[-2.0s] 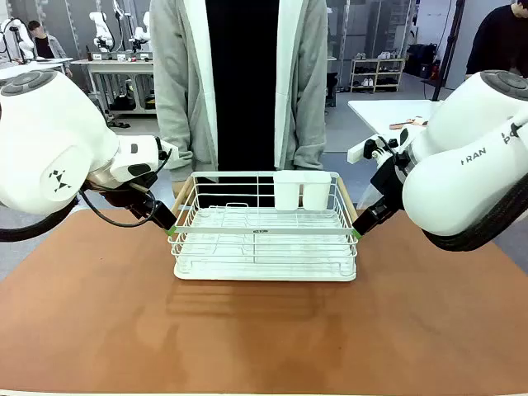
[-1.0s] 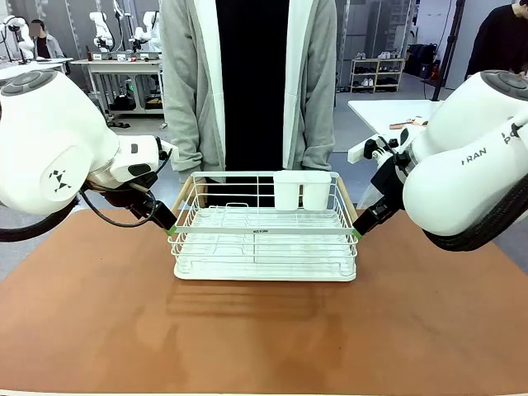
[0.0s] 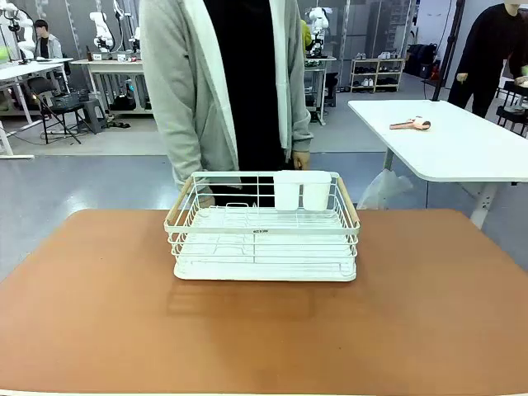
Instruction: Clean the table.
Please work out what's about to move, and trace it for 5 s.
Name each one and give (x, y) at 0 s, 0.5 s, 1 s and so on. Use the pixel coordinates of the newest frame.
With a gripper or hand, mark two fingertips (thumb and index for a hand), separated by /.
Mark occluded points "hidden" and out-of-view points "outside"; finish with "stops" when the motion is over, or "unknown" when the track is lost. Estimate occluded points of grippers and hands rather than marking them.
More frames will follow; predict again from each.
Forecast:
lint roller with peach handle: (412, 125) (412, 125) (412, 125) (390, 123) (335, 119) (285, 117) (272, 140) (355, 152) (364, 152) (373, 152) (383, 153)
hand on the left: (214, 203)/(209, 211) (271, 196)/(265, 205) (307, 180)/(301, 191) (303, 162)/(300, 176) (296, 125)/(299, 145) (271, 111)/(274, 130) (252, 135)/(251, 153) (193, 191)/(191, 199) (197, 193)/(195, 201) (202, 196)/(199, 204) (206, 198)/(203, 206)
hand on the right: (297, 167)/(303, 175) (324, 163)/(325, 171) (362, 143)/(363, 149) (377, 123)/(383, 126) (330, 118)/(331, 122) (295, 108)/(294, 119) (275, 134)/(271, 146) (352, 144)/(346, 156) (362, 144)/(356, 156) (372, 144)/(366, 156) (381, 144)/(375, 157)
robot's left gripper: (10, 61)/(13, 104) outside stops
robot's right gripper: outside/(526, 76) outside outside outside outside outside outside outside outside outside outside

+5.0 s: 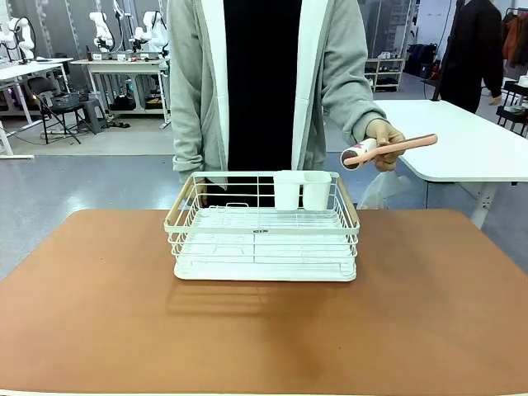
white wire dish rack: (263, 227) (263, 227) (263, 227) (263, 227) (263, 227) (263, 227) (263, 227) (263, 227) (261, 223) (251, 205) (241, 188)
lint roller with peach handle: (383, 153) (380, 148) (377, 144) (377, 140) (380, 139) (384, 141) stops
hand on the left: (206, 198)/(203, 206) (198, 197)/(195, 206) (190, 197)/(188, 205) (186, 196)/(183, 205) (185, 197)/(182, 205) (183, 199)/(181, 207) (183, 201)/(180, 209) (181, 201)/(175, 210) (179, 196)/(169, 208) (181, 179)/(171, 192) (182, 162)/(172, 176)
hand on the right: (381, 144)/(375, 157) (379, 139)/(373, 153) (376, 135)/(370, 149) (376, 131)/(370, 146) (380, 129)/(374, 144) (384, 130)/(375, 147) (359, 172)/(359, 183) (348, 190)/(355, 201) (345, 191)/(355, 206) (331, 183)/(341, 200) (318, 175)/(328, 194)
robot's right gripper: outside (466, 147)/(451, 99) (423, 161)/(408, 118) (409, 151)/(398, 114) (398, 143)/(394, 127) (399, 140)/(397, 130) stops

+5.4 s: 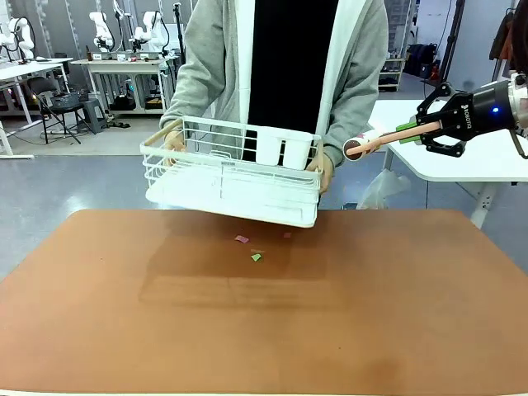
white wire dish rack: (233, 173) (209, 166) (202, 162) (224, 161) (250, 167) (256, 169) (254, 169) (252, 169) stops
lint roller with peach handle: (384, 141) (384, 141) (384, 142) (394, 146) (378, 168) (352, 188) (348, 199) (343, 209) (338, 222) (326, 229) (309, 229)
hand on the left: (183, 148)/(173, 163) (170, 149)/(161, 162) (166, 152)/(158, 162) (179, 152)/(171, 160) (200, 159)/(192, 166) (208, 164)/(199, 169) (206, 164)/(197, 169) stops
hand on the right: (308, 169)/(317, 189) (277, 160)/(284, 180) (264, 154)/(271, 173) (280, 154)/(288, 173) (302, 161)/(312, 167) (309, 167)/(318, 172) (306, 168)/(316, 173) (304, 169)/(314, 174) stops
robot's right gripper: (401, 140)/(398, 131) (401, 140)/(398, 131) (401, 140)/(398, 131) (411, 142)/(407, 134) (391, 158)/(384, 154) (364, 178)/(358, 175) (364, 182)/(358, 178) (359, 190)/(353, 185) (353, 213)/(348, 209) (341, 220)/(336, 215) (324, 223)/(319, 218)

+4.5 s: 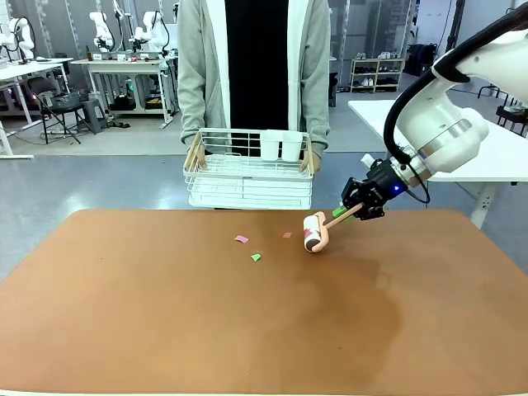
lint roller with peach handle: (326, 229) (309, 229) (269, 228) (233, 228) (221, 226) (239, 205) (284, 185) (367, 215) (376, 219) (364, 237) (356, 249)
pink paper scrap: (242, 239) (242, 239) hidden (214, 229) (209, 227) (225, 207) (267, 187) (348, 220) (356, 223) (347, 239) (340, 250)
robot's right gripper: (341, 220)/(336, 215) (324, 223)/(319, 218) (281, 223)/(276, 218) (246, 224)/(241, 219) (231, 223)/(226, 218) (234, 182)/(230, 175) (300, 179)/(295, 173) (387, 205)/(380, 200) (395, 207)/(388, 202) (379, 226)/(374, 221) (377, 240)/(372, 234)

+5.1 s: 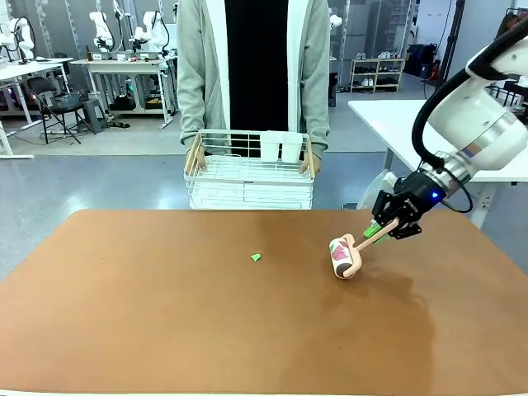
lint roller with peach handle: (355, 251) (314, 254) (256, 259) (219, 259) (214, 243) (250, 218) (381, 193) (430, 192) (435, 192) stops
hand on the left: (204, 167)/(194, 172) (204, 167)/(194, 172) (205, 167)/(195, 172) (205, 167)/(195, 172) (205, 167)/(195, 172) (205, 168)/(195, 173) (206, 169)/(196, 174) (206, 169)/(196, 174) (205, 168)/(195, 173) (196, 158)/(188, 166) (190, 160)/(183, 170)
hand on the right: (301, 171)/(312, 176) (302, 171)/(313, 176) (302, 171)/(313, 176) outside outside outside (304, 172)/(315, 177) (304, 172)/(315, 177) (303, 171)/(315, 175) (303, 159)/(313, 167) (312, 158)/(322, 170)
robot's right gripper: (374, 242)/(368, 237) (328, 247)/(323, 241) (271, 253)/(265, 248) (237, 253)/(231, 248) (232, 237)/(226, 231) (252, 206)/(247, 200) (399, 176)/(390, 173) (450, 177)/(439, 175) stops

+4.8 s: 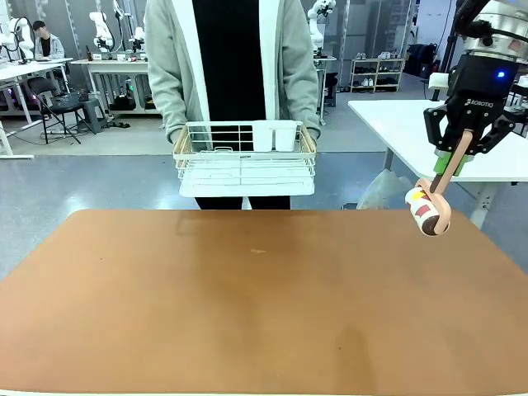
white wire dish rack: (245, 159) (259, 188) (268, 212) (271, 224) stops
lint roller with peach handle: (436, 192) (436, 192) (436, 192) (436, 192) (436, 192) (436, 190) (424, 173) (421, 193) (416, 216) (410, 226) (410, 236)
hand on the left: (191, 149)/(183, 158) (190, 176)/(182, 188) (185, 196)/(177, 208) (182, 201)/(175, 211) (189, 195)/(185, 203) (208, 198)/(202, 206) (190, 198)/(186, 205) (195, 197)/(191, 205) (207, 197)/(202, 206) (212, 197)/(207, 206) (210, 196)/(206, 205)
hand on the right: (303, 148)/(312, 158) (327, 172)/(338, 187) (345, 191)/(357, 208) (347, 197)/(356, 210) (335, 190)/(339, 200) outside outside outside outside outside outside
robot's right gripper: (452, 175)/(440, 173) (452, 175)/(440, 173) (452, 175)/(440, 173) (452, 175)/(440, 173) (452, 175)/(440, 173) (452, 175)/(440, 173) (440, 158)/(430, 153) (435, 188)/(430, 181) (428, 210)/(425, 203) (420, 221)/(418, 214) (431, 241)/(420, 216)

